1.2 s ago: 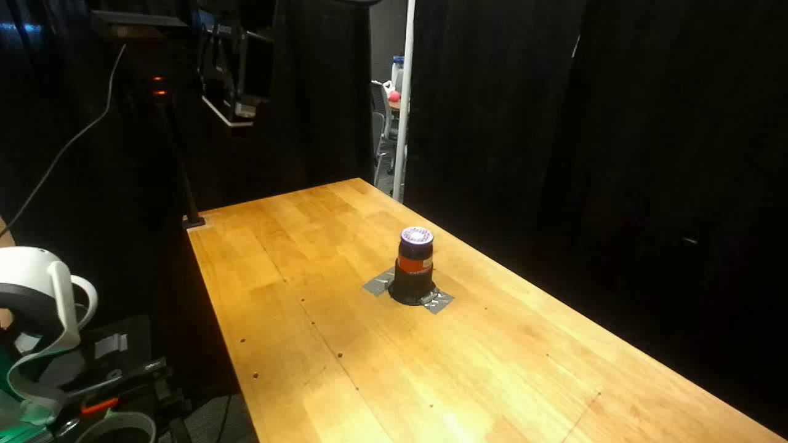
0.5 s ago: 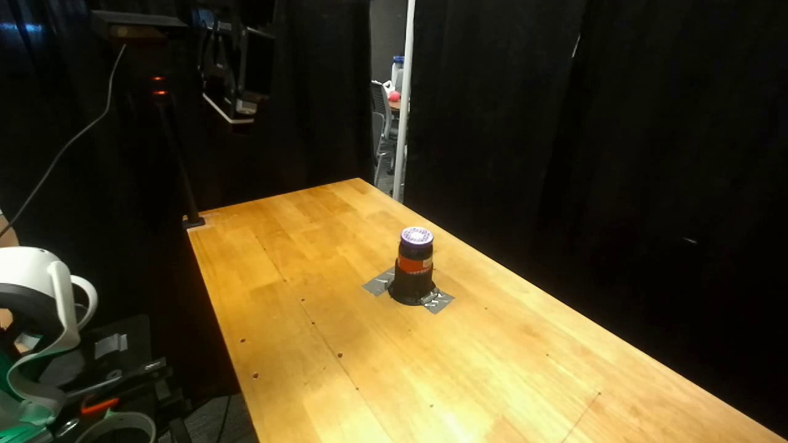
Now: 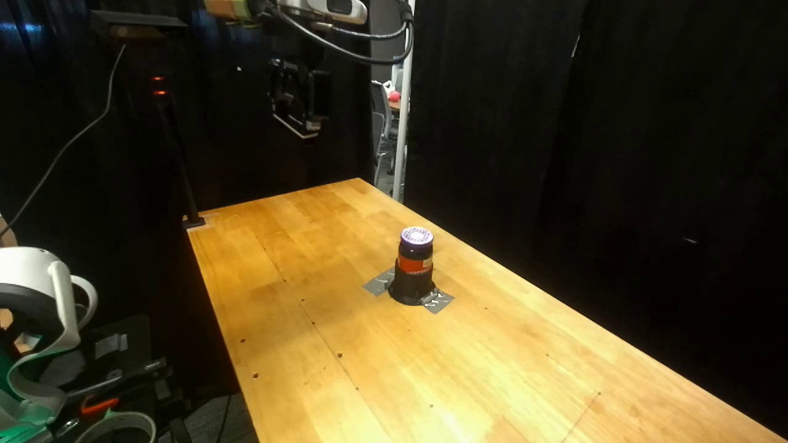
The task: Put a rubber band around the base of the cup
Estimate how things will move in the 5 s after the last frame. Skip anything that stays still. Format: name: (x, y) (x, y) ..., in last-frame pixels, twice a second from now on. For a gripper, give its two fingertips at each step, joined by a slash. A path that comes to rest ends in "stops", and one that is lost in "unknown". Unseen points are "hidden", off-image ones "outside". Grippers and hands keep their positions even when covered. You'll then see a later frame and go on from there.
rubber band: (294, 126) (374, 165) (402, 196) (427, 227) (424, 238) (417, 245) (394, 250) (386, 264) (378, 251) (370, 238) (366, 232)
gripper: (310, 144)/(284, 129) (391, 177)/(366, 167) (432, 214)/(406, 202) (442, 240)/(418, 226) (439, 255)/(417, 238) (429, 258)/(409, 237) (396, 269)/(379, 243) (391, 283)/(376, 256) (384, 264)/(377, 253) (368, 236)/(367, 235) (366, 226)/(365, 224)

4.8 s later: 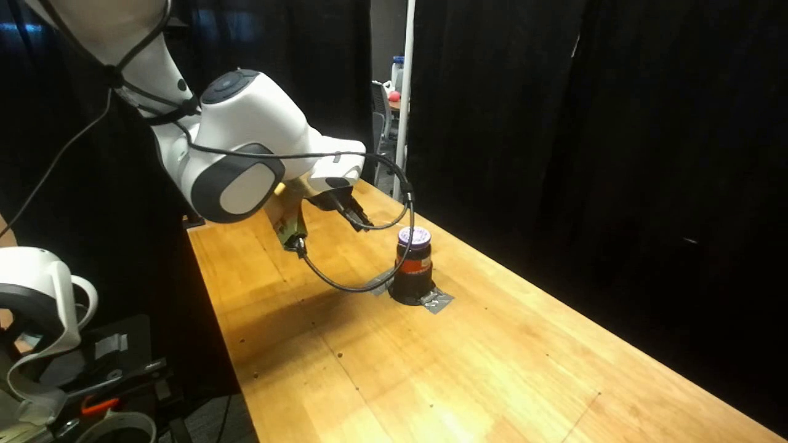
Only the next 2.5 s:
rubber band: (366, 230) (369, 237) (375, 243) (381, 241) (385, 228) (388, 220)
gripper: (367, 226)/(365, 223) (363, 230)/(361, 228) (364, 249)/(362, 247) (369, 246)/(366, 245) (392, 227)/(390, 226) (399, 227)/(391, 225)

